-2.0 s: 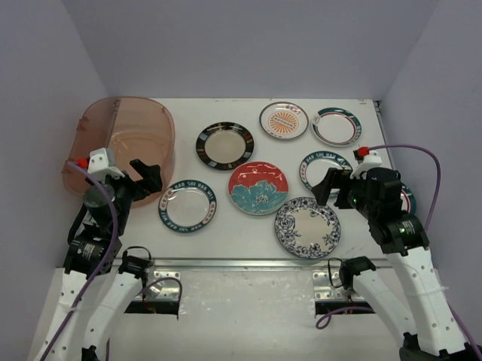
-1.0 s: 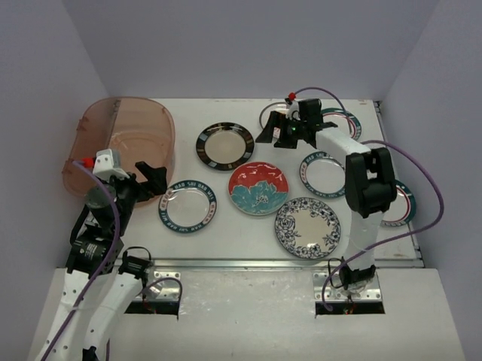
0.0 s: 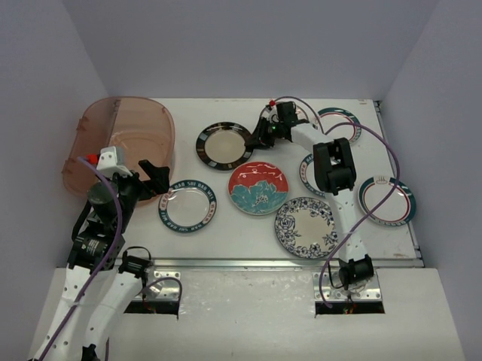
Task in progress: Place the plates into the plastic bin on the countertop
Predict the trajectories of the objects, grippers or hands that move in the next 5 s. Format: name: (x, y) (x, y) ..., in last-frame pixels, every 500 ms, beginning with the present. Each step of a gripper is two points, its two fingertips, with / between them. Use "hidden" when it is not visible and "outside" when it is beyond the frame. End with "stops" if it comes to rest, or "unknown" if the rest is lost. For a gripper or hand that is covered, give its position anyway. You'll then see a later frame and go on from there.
dark-rimmed beige plate: (224, 146) (224, 143) (226, 129) (227, 127) (230, 130) (230, 131) (185, 134) (125, 138) (131, 152) (138, 148) (137, 154)
robot's left gripper: (139, 172)/(167, 168) (139, 172)/(166, 168) (167, 157)/(191, 155) (201, 147)/(205, 146) (201, 138)/(208, 136) (201, 131)/(201, 131) (165, 131)/(165, 131) (95, 141)/(95, 141) (117, 161)/(117, 161) (113, 156)/(125, 135) (97, 139)/(111, 115)
robot's right gripper: (245, 144)/(248, 146) (244, 143)/(244, 143) (258, 121)/(258, 121) (257, 124)/(257, 124) (259, 127)/(259, 127) (261, 127)/(261, 127) (266, 124)/(270, 132) (281, 149)/(292, 153) (284, 171)/(292, 170) (284, 177)/(296, 178) (283, 162)/(297, 172)

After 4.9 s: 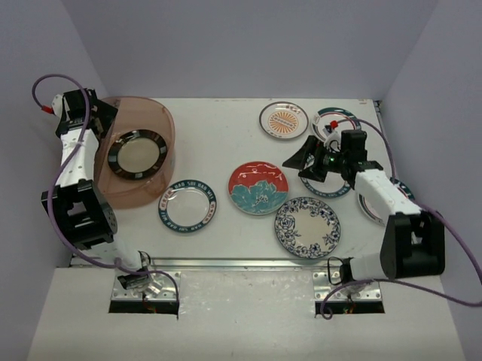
red and teal flower plate: (258, 188) (258, 188) (258, 188) (252, 189) (246, 177) (240, 166) (238, 161) (158, 135) (132, 137) (136, 149) (137, 152)
robot's left gripper: (98, 139)/(111, 116) (114, 140)/(135, 128) (145, 158)/(165, 155) (155, 162)/(174, 162) (183, 171)/(197, 171) (207, 171)/(218, 170) (213, 160)/(214, 160) (116, 126)/(117, 125) (121, 150)/(121, 150) (121, 156)/(124, 148) (120, 170)/(131, 149)
robot's right gripper: (284, 164)/(297, 173) (275, 164)/(289, 166) (274, 174)/(284, 174) (273, 182)/(273, 182) (271, 161)/(271, 161) (267, 159)/(267, 159) (268, 157)/(270, 160) (279, 169)/(288, 172) (283, 184)/(292, 183) (283, 185)/(293, 184) (282, 188)/(293, 187)

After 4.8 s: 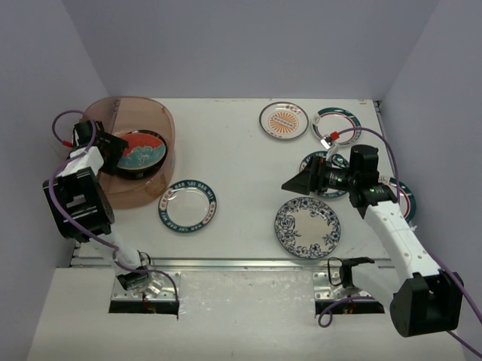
blue floral white plate: (307, 228) (307, 228) (307, 228) (307, 228) (307, 228) (308, 228) (309, 229) (298, 224) (184, 168) (95, 127) (128, 143)
robot's left gripper: (120, 165)/(128, 148) (118, 165)/(131, 145) (116, 172)/(132, 154) (111, 152)/(130, 133) (218, 118)/(241, 118) (274, 200)/(291, 204) (288, 208)/(290, 209) (279, 217)/(279, 217) (218, 123)/(218, 123) (93, 150)/(93, 150) (120, 155)/(120, 155)
robot's right gripper: (283, 186)/(293, 186) (282, 189)/(292, 189) (282, 191)/(294, 191) (284, 190)/(297, 189) (305, 179)/(326, 176) (320, 185)/(345, 181) (310, 191)/(331, 184) (309, 191)/(330, 183) stops

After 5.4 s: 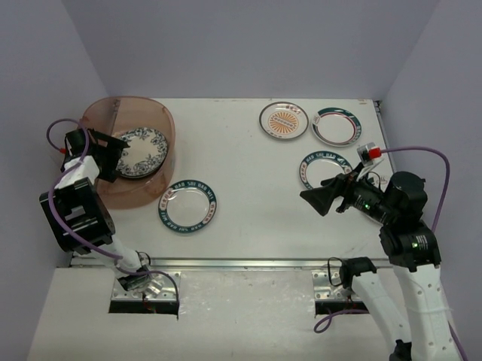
white plate with lettered green rim: (188, 206) (188, 206) (187, 206) (187, 208) (226, 198) (220, 179) (182, 158) (127, 130) (133, 142) (139, 152) (139, 152)
robot's left gripper: (120, 170)/(129, 148) (100, 150)/(113, 127) (112, 177)/(133, 161) (112, 179)/(136, 164) (151, 172)/(171, 167) (193, 178)/(195, 179) (143, 138)/(143, 138) (118, 147)/(118, 147) (115, 162)/(124, 139) (117, 172)/(129, 150) (185, 119)/(206, 111)
robot's right gripper: (302, 192)/(320, 182) (286, 191)/(299, 190) (238, 214)/(254, 217) (206, 200)/(206, 201) (249, 189)/(249, 189) (241, 170)/(241, 170) (260, 163)/(269, 167) (276, 183)/(293, 182) (284, 184)/(303, 180) (285, 187)/(305, 184) (311, 177)/(336, 175)

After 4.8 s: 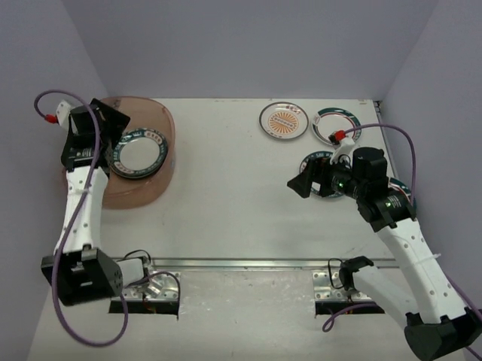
white plate with lettered green rim: (327, 174) (327, 174) (327, 174) (318, 176) (163, 89) (132, 108) (137, 142) (138, 151) stops
robot's left gripper: (108, 141)/(124, 118) (255, 158)/(275, 155) (299, 180)/(314, 173) (306, 173)/(306, 173) (195, 93)/(195, 93) (122, 141)/(122, 141) (121, 157)/(126, 140) (116, 166)/(126, 143) (123, 170)/(136, 149) (124, 170)/(148, 160) (137, 177)/(161, 169)
robot's right gripper: (289, 182)/(310, 178) (336, 172)/(364, 173) (327, 191)/(353, 185) (325, 199)/(349, 190) (321, 199)/(345, 190) (315, 197)/(338, 188) (315, 197)/(339, 188) (306, 192)/(330, 187) (293, 189)/(314, 186) (290, 146)/(311, 135) (318, 145)/(331, 130)

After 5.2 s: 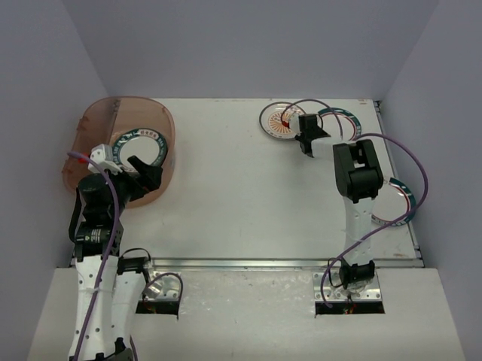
white plate with green and red rim: (337, 126) (343, 130) (294, 150) (213, 172) (205, 177) (203, 170) (191, 165) (129, 142) (133, 153) (138, 149) (138, 149)
robot's left gripper: (137, 177)/(161, 169) (138, 177)/(162, 169) (160, 156)/(177, 148) (177, 161)/(186, 151) (171, 164)/(184, 154) (166, 162)/(180, 151) (173, 158)/(173, 158) (107, 150)/(107, 150) (115, 166)/(119, 153) (117, 166)/(127, 144) (118, 165)/(130, 143)
robot's right gripper: (320, 142)/(326, 136) (329, 142)/(329, 142) (273, 130)/(273, 130) (224, 195)/(224, 195) (224, 194)/(224, 194) (220, 189)/(220, 189) (213, 193)/(209, 176) (257, 161)/(280, 136) (256, 190)/(277, 167) (256, 194)/(278, 179) (257, 191)/(280, 181)

